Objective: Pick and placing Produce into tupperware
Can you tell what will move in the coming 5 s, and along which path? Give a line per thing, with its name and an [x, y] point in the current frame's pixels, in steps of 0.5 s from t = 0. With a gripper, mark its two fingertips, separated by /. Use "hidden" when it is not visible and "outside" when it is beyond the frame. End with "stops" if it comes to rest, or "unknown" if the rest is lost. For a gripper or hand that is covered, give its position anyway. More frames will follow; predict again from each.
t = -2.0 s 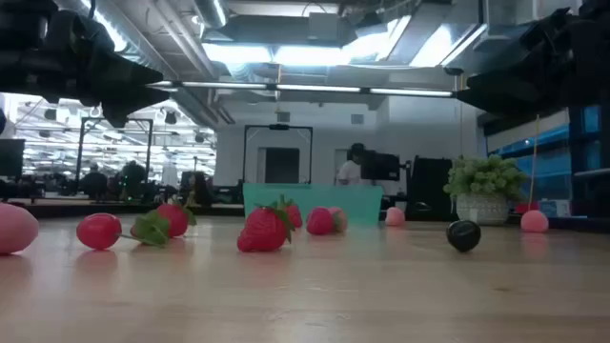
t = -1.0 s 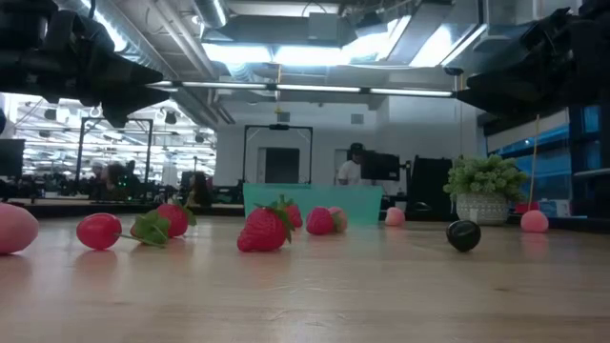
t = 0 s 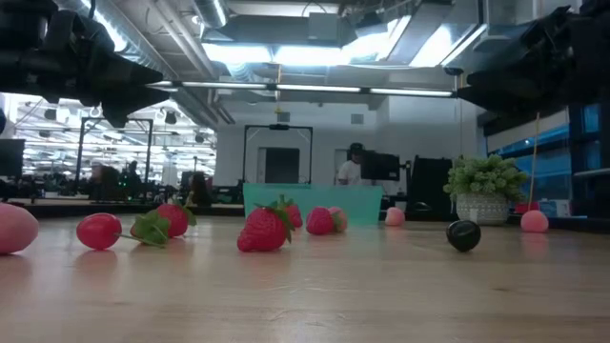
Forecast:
robot's left gripper: [169, 96]/[162, 80] [169, 96]/[162, 80] [170, 92]/[164, 77] [171, 73]/[167, 53] [172, 75]/[166, 53] stops
robot's right gripper: [466, 80]/[456, 93] [466, 73]/[456, 90] [471, 58]/[455, 83] [467, 36]/[451, 65] [489, 41]/[489, 72] [517, 143]/[540, 150] [511, 182]/[536, 179] [507, 196]/[533, 191] [502, 196]/[530, 193] [506, 203]/[531, 198] [516, 209]/[545, 203]

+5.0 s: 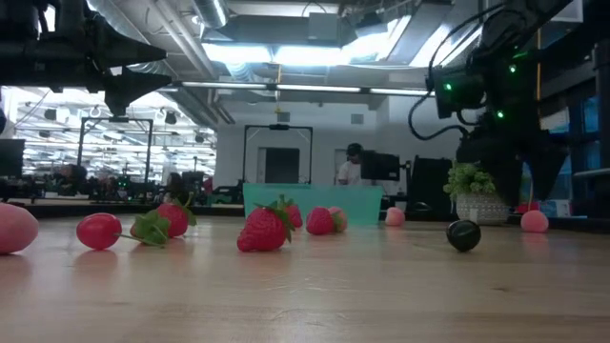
pink toy peach: [534, 222] [532, 222] [508, 211] [483, 201] [438, 186] [362, 166] [315, 153] hidden hidden hidden hidden
robot's right gripper: [516, 209]/[545, 203] [517, 231]/[549, 227] [511, 234]/[538, 231] [511, 233]/[524, 232] [388, 147]/[395, 151] [325, 124]/[331, 128] [291, 173]/[298, 176] [271, 190]/[279, 194] [291, 202]/[299, 205] [312, 208]/[319, 210] [324, 218]/[331, 220]

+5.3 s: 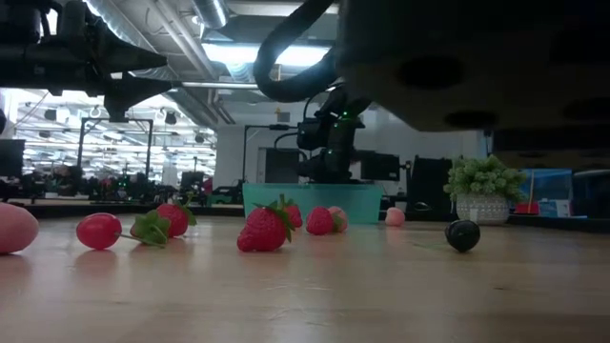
robot's right gripper: [323, 218]/[331, 220] [322, 215]/[333, 217] [327, 155]/[337, 158] [372, 91]/[376, 97] [448, 108]/[454, 115] [447, 120]/[456, 129] [413, 165]/[419, 171] [398, 193]/[402, 194] [399, 210]/[403, 206] [388, 223]/[390, 217] [391, 224]/[392, 221]

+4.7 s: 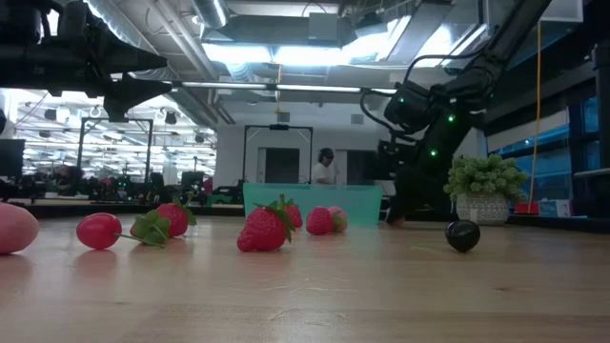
pale pink toy peach: [395, 217] [398, 217] [397, 144] [351, 66] [339, 127] [337, 164] hidden hidden hidden hidden hidden
robot's right gripper: [388, 224]/[390, 218] [394, 224]/[396, 222] [388, 143]/[388, 149] [343, 67]/[344, 74] [328, 139]/[331, 142] [331, 179]/[334, 179] [335, 197]/[340, 197] [332, 207]/[338, 208] [335, 210]/[341, 210] [332, 212]/[338, 212] [331, 212]/[335, 212]

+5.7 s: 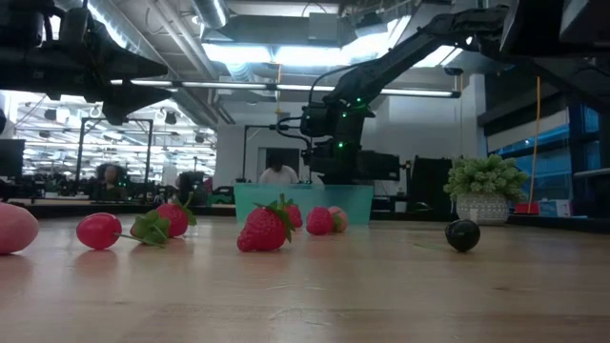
robot's right gripper: [329, 212]/[335, 212] [330, 203]/[336, 203] [355, 136]/[359, 140] [448, 59]/[450, 67] [555, 92]/[559, 101] outside outside outside outside outside outside

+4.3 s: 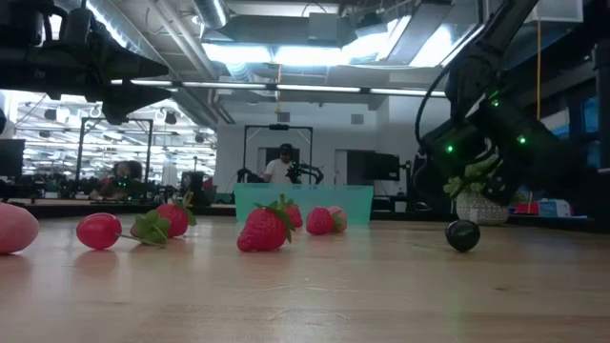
small red toy fruit: hidden hidden hidden hidden [607, 228] [557, 214] [423, 154] [318, 103] [280, 146] hidden hidden
robot's right gripper: outside outside outside outside outside [585, 234]/[587, 231] [397, 151]/[403, 157] [307, 102]/[311, 107] [266, 150]/[270, 153] [258, 183]/[264, 185] [259, 184]/[265, 187]

